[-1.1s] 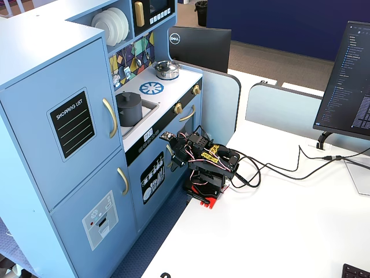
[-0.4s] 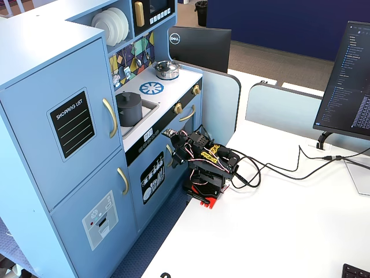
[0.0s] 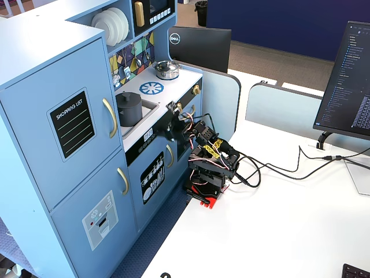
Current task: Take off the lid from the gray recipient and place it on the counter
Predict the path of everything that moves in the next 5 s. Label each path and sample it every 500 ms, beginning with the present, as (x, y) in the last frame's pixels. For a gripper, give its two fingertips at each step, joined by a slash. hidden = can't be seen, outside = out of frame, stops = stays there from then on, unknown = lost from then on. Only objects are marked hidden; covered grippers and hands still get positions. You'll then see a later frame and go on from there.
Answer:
gray pot lid: (128, 100) (128, 100) (128, 100) (128, 100) (127, 99) (134, 94) (150, 83) (159, 84) (160, 90) (160, 94) (160, 94)
black robot gripper: (156, 134)/(156, 133) (140, 107)/(146, 103) (131, 105)/(140, 97) (122, 102)/(132, 94) (121, 99)/(126, 93) (127, 92)/(129, 89) (145, 81)/(148, 79) (154, 82)/(157, 80) (156, 88)/(158, 86) (156, 93)/(158, 90) (150, 92)/(164, 88)

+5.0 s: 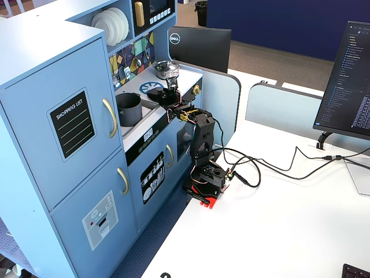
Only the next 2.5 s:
black robot gripper: (150, 92)/(164, 88) (149, 94)/(166, 88) (155, 105)/(166, 101) (160, 124)/(165, 121) (163, 164)/(164, 162) (172, 172)/(172, 170)

